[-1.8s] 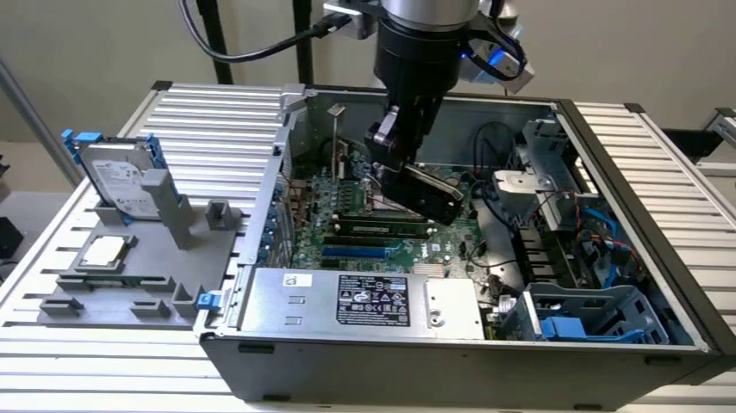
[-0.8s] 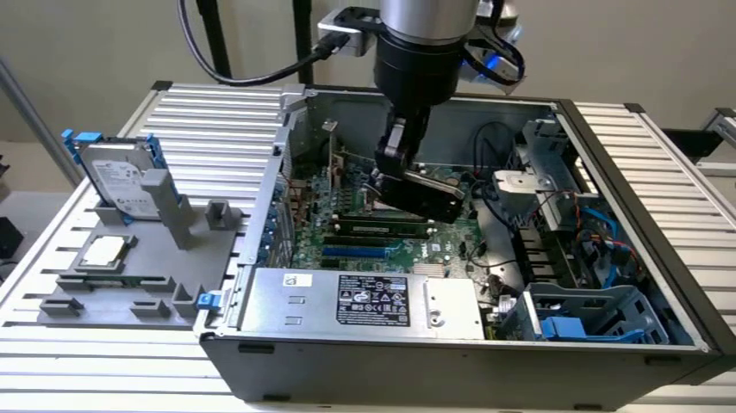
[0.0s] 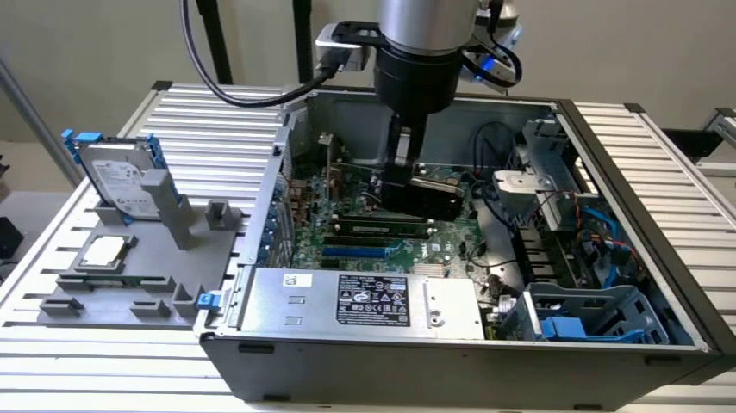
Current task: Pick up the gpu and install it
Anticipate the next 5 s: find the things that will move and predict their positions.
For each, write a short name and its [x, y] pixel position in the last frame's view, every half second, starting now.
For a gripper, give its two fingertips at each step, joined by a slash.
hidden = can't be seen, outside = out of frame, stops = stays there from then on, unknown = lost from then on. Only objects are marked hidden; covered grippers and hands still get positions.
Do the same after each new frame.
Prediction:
black graphics card: [393, 188] [392, 192] [391, 197] [386, 202] [378, 209] [370, 215] [362, 221] [356, 226] [352, 229] stops
gripper: [397, 187]/[397, 187] [397, 190]/[397, 190] [396, 194]/[396, 194] [388, 200]/[388, 200] [376, 206]/[376, 206] [370, 213]/[370, 213] [363, 218]/[363, 218] [357, 223]/[357, 223] [356, 226]/[356, 226] stops

